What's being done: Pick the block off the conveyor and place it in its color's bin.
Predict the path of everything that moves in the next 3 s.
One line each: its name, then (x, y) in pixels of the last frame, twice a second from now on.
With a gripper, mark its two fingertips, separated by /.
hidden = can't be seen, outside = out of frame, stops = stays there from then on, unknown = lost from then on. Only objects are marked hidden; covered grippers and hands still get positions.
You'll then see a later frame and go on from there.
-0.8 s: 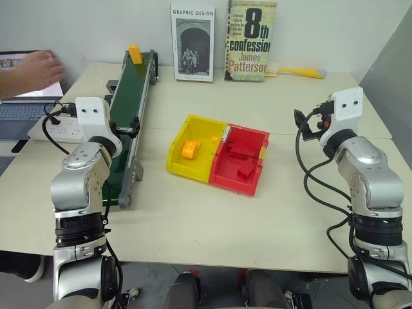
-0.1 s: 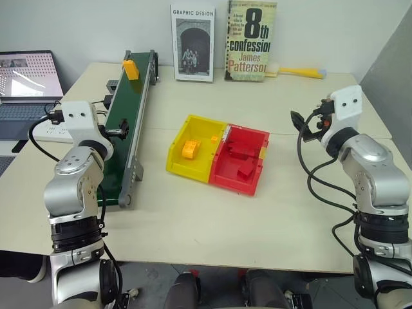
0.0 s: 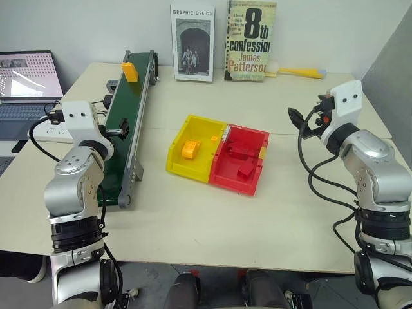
yellow-orange toy block: (129, 72) (126, 86) (121, 102) (114, 119) (112, 133) (156, 119) (194, 152)
left gripper: (90, 119)/(124, 119) (89, 117)/(123, 117) (89, 120)/(123, 120) (93, 120)/(125, 119) (102, 126)/(122, 125) (159, 110)/(174, 115) (201, 127)/(213, 138)
right gripper: (288, 108)/(319, 96) (250, 123)/(267, 100) (237, 132)/(251, 106) (236, 135)/(249, 108) (237, 135)/(250, 108) (243, 147)/(258, 116) (247, 158)/(262, 125)

